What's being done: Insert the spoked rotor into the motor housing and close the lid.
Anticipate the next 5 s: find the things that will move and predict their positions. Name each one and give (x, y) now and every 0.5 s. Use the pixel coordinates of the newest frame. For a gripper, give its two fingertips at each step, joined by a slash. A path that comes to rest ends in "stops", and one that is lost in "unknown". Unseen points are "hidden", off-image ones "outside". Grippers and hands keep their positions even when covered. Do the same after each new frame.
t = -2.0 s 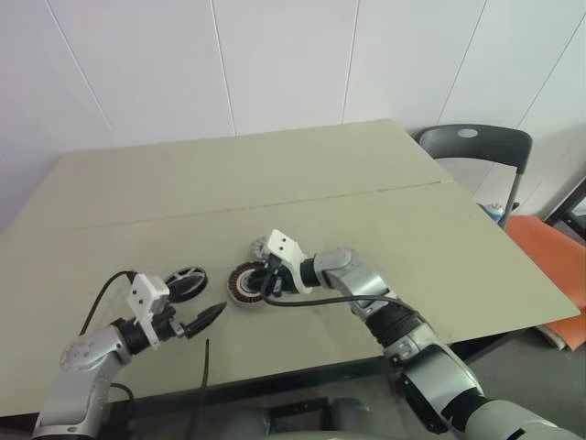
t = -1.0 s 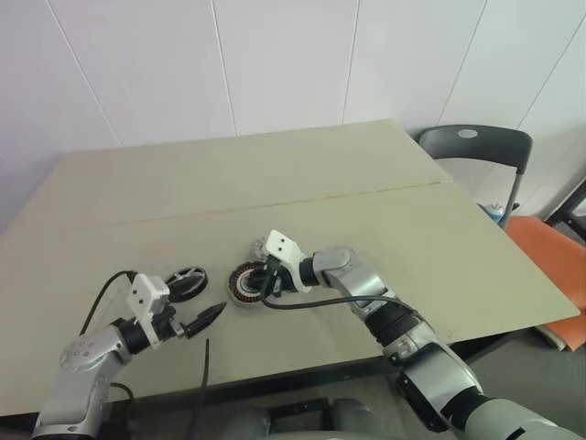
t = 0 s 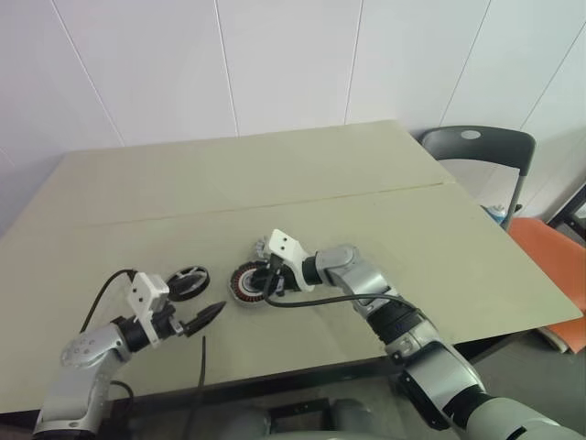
left gripper: (200, 275)/(226, 302) (200, 274)/(226, 300) (200, 275)/(225, 302) (200, 274)/(225, 300) (201, 273)/(226, 300) (201, 272)/(226, 299) (201, 272)/(227, 298) (202, 270)/(228, 296) (193, 269)/(215, 291) (146, 276)/(152, 287) (155, 279)/(159, 304)
right gripper: (249, 282)/(251, 276) (249, 291)/(255, 267) (245, 281)/(251, 269) (242, 276)/(247, 271) (240, 266)/(243, 263) (247, 268)/(250, 265) (246, 270)/(249, 266) (241, 270)/(244, 266) (246, 267)/(249, 262) (277, 252)/(279, 248) (287, 248)/(288, 243)

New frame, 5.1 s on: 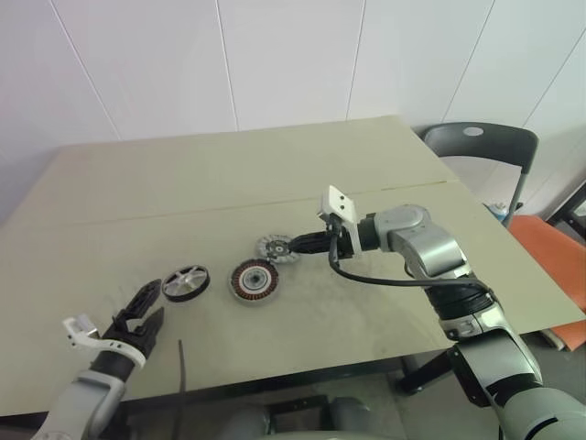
spoked rotor: (186, 283) (193, 280) (197, 278) (201, 277) (196, 286) (196, 289) (195, 289) (208, 262) (224, 229) (251, 246) (264, 263)
motor housing with copper coils: (254, 281) (260, 280) (262, 279) (261, 279) (261, 279) (261, 279) (261, 279) (263, 279) stops
round gray motor lid: (278, 249) (285, 248) (286, 247) (286, 247) (285, 247) (287, 247) stops
left gripper: (160, 280)/(164, 308) (169, 279)/(174, 302) (182, 270)/(184, 294) (202, 254)/(199, 283) (192, 268)/(191, 300) (185, 281)/(187, 310) (184, 281)/(188, 309) (200, 264)/(201, 282) (218, 237)/(217, 249) (242, 253)/(239, 266) (253, 268)/(250, 280)
right gripper: (287, 247)/(289, 243) (287, 245)/(289, 241) (294, 249)/(296, 245) (312, 265)/(314, 261) (321, 273)/(323, 269) (322, 273)/(324, 269) (323, 269)/(325, 267) (333, 278)/(334, 274) (345, 289)/(346, 285) (339, 289)/(340, 285) (330, 280)/(332, 276)

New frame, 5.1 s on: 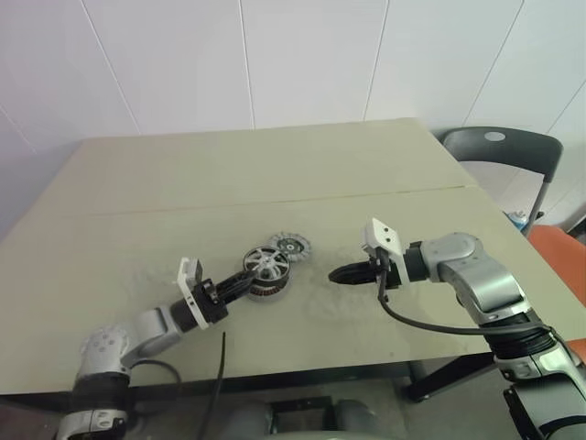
spoked rotor: (266, 266) (266, 266) (266, 270) (256, 280) (252, 286) stops
motor housing with copper coils: (266, 279) (266, 279) (266, 279) (256, 286) (252, 290) stops
round gray motor lid: (290, 247) (290, 247) (290, 246) (297, 273) (299, 300) (299, 313) stops
left gripper: (255, 271)/(252, 283) (255, 271)/(252, 283) (254, 269)/(251, 283) (244, 264)/(239, 272) (244, 249)/(244, 256) (248, 255)/(252, 263) (245, 259)/(242, 264) (242, 230)/(240, 235) (241, 237)/(240, 242) (240, 245)/(238, 249) (214, 275)/(214, 279)
right gripper: (329, 278)/(331, 274) (330, 280)/(331, 276) (330, 280)/(331, 276) (330, 280)/(331, 276) (327, 280)/(328, 276) (324, 279)/(326, 276) (319, 277)/(321, 273) (293, 280)/(295, 276) (283, 313)/(284, 307) (289, 329)/(288, 321) (294, 326)/(290, 315)

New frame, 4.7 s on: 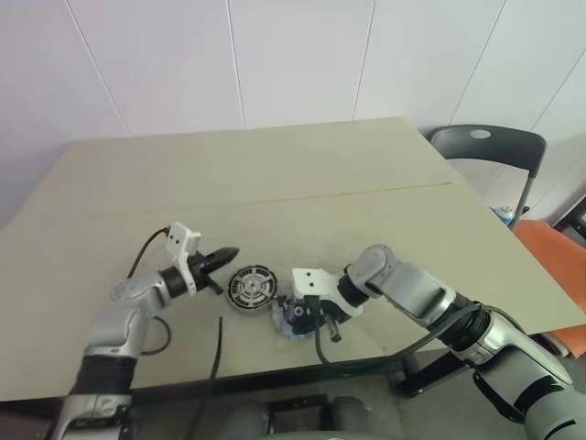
round gray motor lid: (296, 313) (296, 313) (299, 299) (300, 276) (298, 276) (299, 276) (297, 275) (296, 275) (291, 272) (281, 268) (271, 264)
left gripper: (239, 248)/(237, 252) (197, 292)/(198, 297) (209, 300)/(210, 303) (213, 303)/(214, 307) (213, 303)/(214, 307) (221, 309)/(222, 313) (222, 311)/(223, 314) (222, 311)/(223, 315) (221, 311)/(222, 315) stops
right gripper: (293, 330)/(291, 320) (295, 323)/(289, 312) (310, 304)/(306, 295) (302, 280)/(300, 273) (298, 266)/(299, 262) (314, 273)/(317, 269) (312, 280)/(315, 275) (306, 291)/(297, 278) (302, 291)/(289, 278) (293, 285)/(287, 275) (285, 279)/(285, 271)

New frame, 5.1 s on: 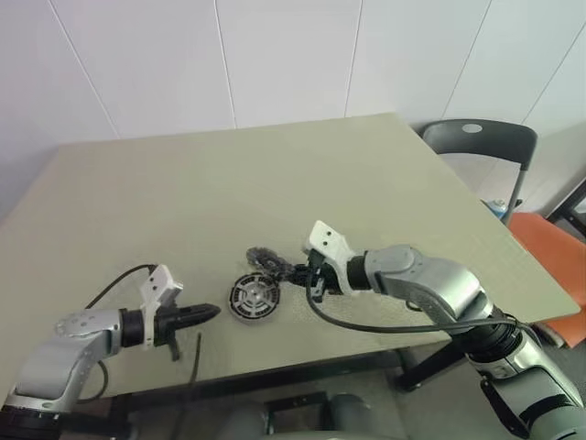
round gray motor lid: (269, 263) (260, 266) (257, 269) (256, 264) (257, 277) (257, 291) (257, 300) (257, 300) (258, 300) (257, 298) (254, 297)
left gripper: (219, 307)/(220, 311) (217, 308)/(218, 312) (216, 308)/(217, 312) (216, 307)/(217, 311) (217, 304)/(218, 307) (217, 302)/(218, 305) (215, 304)/(216, 308) (214, 310)/(215, 313) (213, 316)/(214, 320) (214, 320)/(215, 324) (216, 321)/(217, 325)
right gripper: (283, 278)/(285, 270) (278, 273)/(282, 267) (277, 273)/(280, 268) (276, 269)/(278, 265) (268, 277)/(270, 259) (260, 286)/(261, 256) (251, 297)/(251, 257) (254, 303)/(252, 265) (260, 311)/(255, 271) (260, 316)/(257, 278) (255, 312)/(253, 276)

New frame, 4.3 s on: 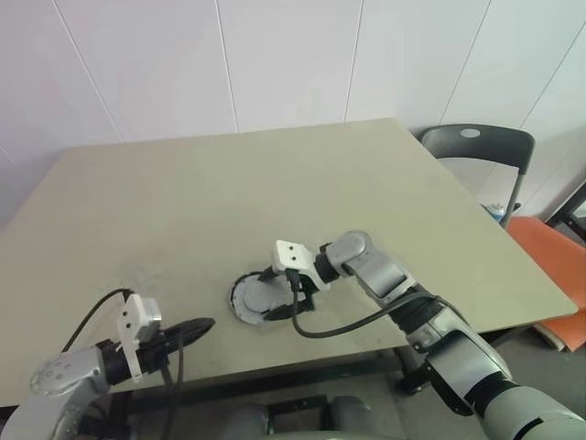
left gripper: (213, 320)/(214, 324) (215, 321)/(216, 325) (217, 322)/(218, 326) (219, 323)/(220, 326) (223, 325)/(224, 329) stops
right gripper: (263, 317)/(258, 279) (257, 314)/(254, 277) (251, 310)/(250, 275) (247, 309)/(248, 275) (246, 306)/(248, 272) (247, 304)/(248, 270) (247, 304)/(251, 273) stops

